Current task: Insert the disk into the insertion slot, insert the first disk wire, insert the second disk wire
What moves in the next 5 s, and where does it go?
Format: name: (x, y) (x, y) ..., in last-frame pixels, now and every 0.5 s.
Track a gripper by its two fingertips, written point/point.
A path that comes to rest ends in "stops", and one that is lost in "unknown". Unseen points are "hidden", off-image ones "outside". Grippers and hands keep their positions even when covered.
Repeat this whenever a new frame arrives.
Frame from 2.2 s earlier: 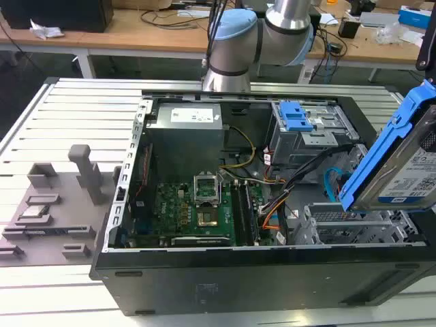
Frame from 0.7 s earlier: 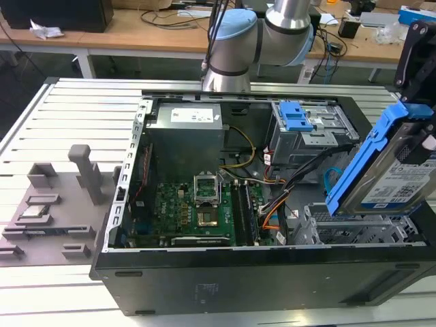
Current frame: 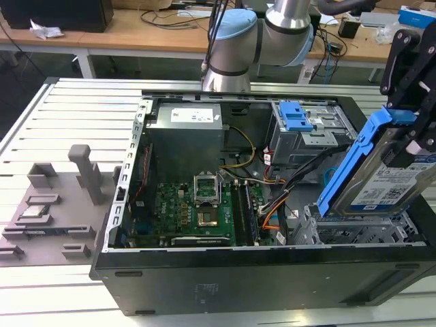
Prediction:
hard disk in blue caddy: (390, 168) (383, 170) (378, 173) (373, 178) (369, 183) (363, 192) (351, 210) (337, 235) stops
black two-finger gripper: (388, 153)/(396, 163) (381, 155)/(389, 165) (375, 159)/(383, 168) (371, 165)/(378, 174) (367, 171)/(373, 180) (360, 181)/(366, 190) (352, 183)/(363, 195) (344, 179)/(362, 196) (349, 179)/(365, 193) (355, 178)/(368, 190) (360, 178)/(370, 187)

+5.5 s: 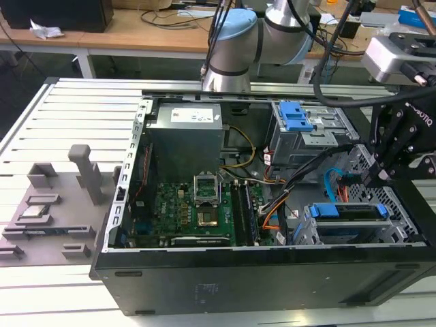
red, orange and black power cable: (344, 189) (344, 189) (344, 189) (344, 189) (344, 189) (344, 189) (344, 190) (346, 191) (348, 193) (349, 194) (352, 196)
black two-finger gripper: (366, 178)/(373, 184) (360, 176)/(366, 182) (354, 173)/(360, 180) (351, 175)/(360, 181) (349, 177)/(360, 184) (347, 179)/(361, 186) (346, 181)/(362, 189) (349, 186)/(362, 192) (353, 190)/(362, 196) (356, 195)/(362, 200) (360, 201)/(365, 206)

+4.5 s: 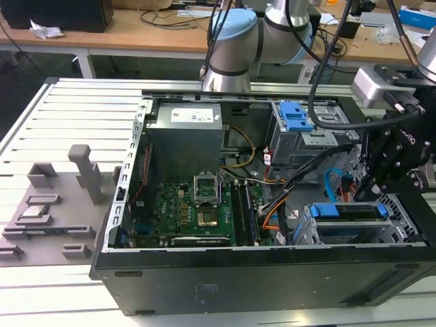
black two-finger gripper: (356, 195)/(362, 200) (360, 201)/(365, 206) (360, 203)/(365, 207) (359, 204)/(364, 209) (359, 205)/(364, 211) (363, 196)/(369, 202) (371, 180)/(377, 186) (374, 176)/(381, 182) (374, 174)/(382, 182) (370, 172)/(381, 183) (360, 174)/(370, 183)

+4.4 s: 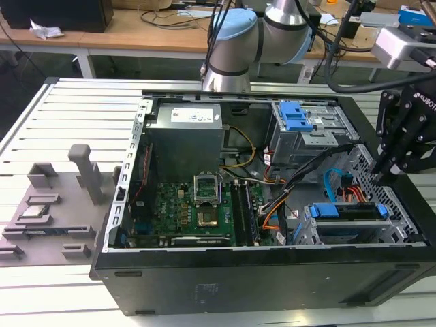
blue SATA data cable: (333, 181) (333, 181) (333, 181) (333, 181) (333, 181) (334, 182) (336, 186) (338, 188) stops
black two-finger gripper: (373, 172)/(383, 183) (362, 173)/(372, 183) (351, 175)/(361, 184) (340, 177)/(350, 184) (338, 178)/(347, 185) (340, 184)/(346, 189) (342, 193)/(348, 199) (345, 199)/(350, 204) (346, 201)/(351, 206) (345, 202)/(352, 208) (343, 201)/(352, 211)

